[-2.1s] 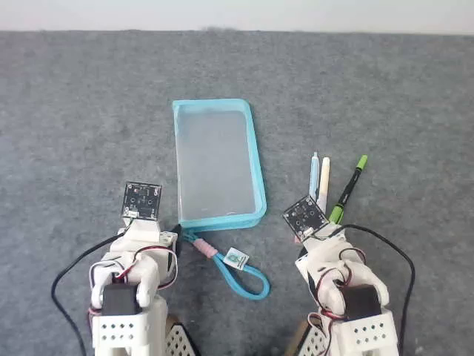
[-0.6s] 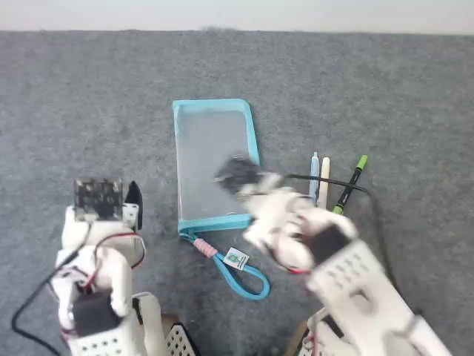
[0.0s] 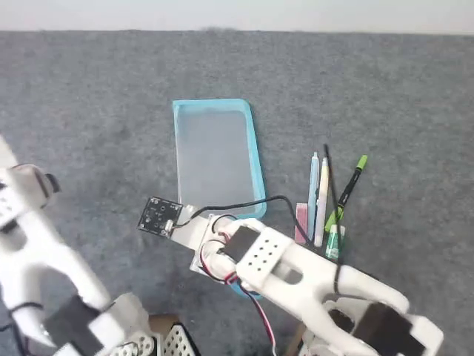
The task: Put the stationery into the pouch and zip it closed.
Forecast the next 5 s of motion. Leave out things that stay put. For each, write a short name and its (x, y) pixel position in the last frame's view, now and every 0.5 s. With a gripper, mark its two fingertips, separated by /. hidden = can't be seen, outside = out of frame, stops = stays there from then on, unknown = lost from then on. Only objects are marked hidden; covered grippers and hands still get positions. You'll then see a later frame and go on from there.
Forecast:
blue mesh zipper pouch: (218, 163) (218, 163) (218, 161) (219, 158) (220, 158) (221, 158) (217, 155) (215, 154) (215, 154) (216, 154) (220, 151)
left gripper: (26, 189)/(59, 188) (24, 191)/(58, 190) (27, 190)/(60, 189) (27, 190)/(61, 188) (27, 190)/(61, 188) (28, 190)/(61, 188) (30, 188)/(63, 187) (31, 188)/(64, 186) (31, 188)/(64, 186) (31, 188)/(64, 186) (36, 186)/(70, 185)
right gripper: (203, 252)/(216, 231) (200, 254)/(212, 237) (204, 249)/(211, 240) (217, 241)/(222, 235) (235, 234)/(241, 228) (239, 235)/(245, 229) (232, 235)/(238, 229) (224, 236)/(230, 231) (218, 236)/(224, 230) (217, 234)/(222, 228) (223, 228)/(229, 222)

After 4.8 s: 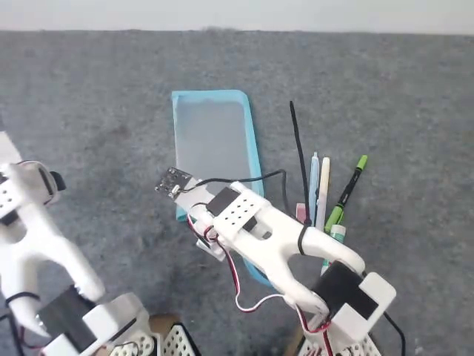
blue mesh zipper pouch: (217, 154) (225, 146) (233, 139) (233, 142) (234, 145) (233, 146) (230, 145) (227, 145) (253, 151) (264, 157) (265, 158)
left gripper: (31, 188)/(64, 186) (44, 185)/(78, 182) (58, 182)/(92, 178) (104, 185)/(143, 189) (150, 188)/(194, 199) (166, 188)/(211, 200) (162, 185)/(207, 196) (159, 182)/(203, 191) (148, 174)/(195, 180) (162, 181)/(209, 192) (167, 184)/(215, 197)
right gripper: (217, 235)/(223, 229) (231, 217)/(237, 211) (245, 199)/(252, 194) (242, 198)/(249, 193) (240, 197)/(246, 192) (238, 202)/(244, 196) (238, 210)/(243, 204) (237, 218)/(243, 212) (261, 205)/(267, 200) (259, 202)/(265, 197) (257, 203)/(263, 198)

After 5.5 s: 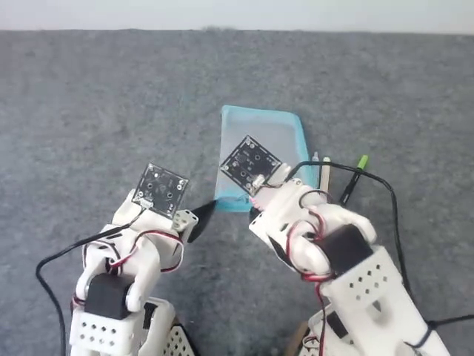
blue mesh zipper pouch: (265, 158) (264, 156) (253, 157) (252, 160) (225, 155) (199, 149) (192, 147) stops
left gripper: (167, 184)/(218, 200) (175, 181)/(225, 195) (170, 168)/(209, 193) (163, 164)/(199, 182) (154, 163)/(175, 173) (145, 162)/(151, 163) (138, 163)/(144, 164) (137, 167)/(143, 167) stops
right gripper: (256, 203)/(262, 198) (249, 202)/(255, 197) (232, 225)/(238, 220) (233, 234)/(238, 228) (245, 221)/(251, 215) (258, 208)/(264, 202) (273, 200)/(279, 195) (320, 197)/(363, 186) (332, 204)/(371, 198) (334, 211)/(364, 209) (337, 217)/(363, 216)

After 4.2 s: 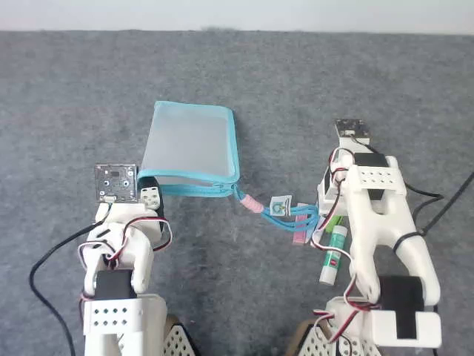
green and white glue stick: (333, 255) (334, 257) (334, 259) (334, 260) (334, 260) (344, 259) (361, 238) (378, 216) hidden hidden hidden
right gripper: (332, 208)/(364, 205) (335, 213)/(364, 211) (338, 219)/(363, 218) (330, 211)/(357, 211) (327, 233)/(354, 233) (341, 237)/(357, 238) (357, 218)/(373, 220) (374, 199)/(390, 202) (379, 199)/(395, 203) (377, 212)/(393, 216) (368, 218)/(384, 221)

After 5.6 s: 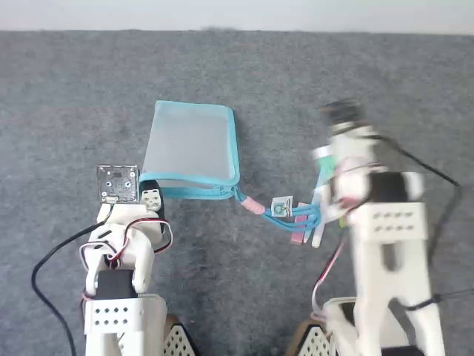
blue mesh zipper pouch: (192, 151) (200, 149) (211, 149) (222, 149) (227, 150) (228, 151) (211, 154) stops
green and white glue stick: (327, 177) (256, 220) hidden hidden hidden (196, 125) (190, 124) stops
green and black marker: (346, 185) (346, 185) (346, 185) (346, 185) (346, 185) (346, 185) (346, 185) (345, 185) (344, 185) (351, 165) (303, 194)
left gripper: (138, 172)/(144, 173) (150, 171)/(156, 173) (165, 174)/(171, 176) (181, 177)/(186, 179) (185, 177)/(191, 179) (183, 176)/(189, 178) (157, 176)/(163, 177) stops
right gripper: (326, 191)/(341, 188) (261, 234)/(270, 222) (250, 212)/(261, 201) (239, 190)/(251, 181) (246, 173)/(263, 164) (265, 159)/(289, 150) (324, 198)/(351, 197) (331, 205)/(350, 204) (339, 212)/(349, 211) (349, 192)/(357, 191) (312, 217)/(319, 214)

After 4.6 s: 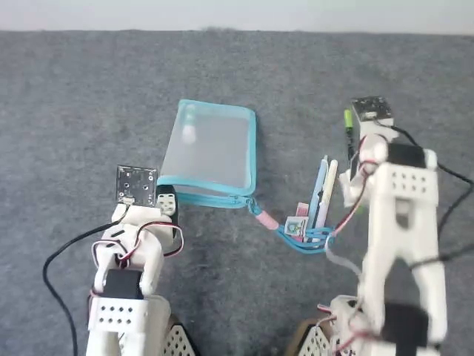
blue mesh zipper pouch: (211, 154) (211, 154) (212, 153) (217, 151) (223, 149) stops
green and black marker: (353, 159) (290, 203) (248, 223) (244, 192) (238, 179) (228, 178) (222, 155) (221, 140) stops
cream and lilac pen: (326, 204) (326, 204) (326, 204) (326, 204) hidden (326, 204) (326, 204) (326, 204) (327, 204) (328, 205) (315, 198)
left gripper: (156, 176)/(162, 177) (156, 176)/(162, 177) (157, 176)/(163, 177) (168, 175)/(174, 177) (179, 176)/(185, 177) stops
right gripper: (351, 187)/(359, 186) (302, 225)/(309, 220) (264, 239)/(270, 232) (254, 205)/(260, 199) (250, 189)/(256, 183) (247, 183)/(259, 175) (268, 173)/(288, 163) (297, 184)/(319, 178) (314, 202)/(334, 200) (319, 209)/(333, 208) (313, 206)/(322, 204)

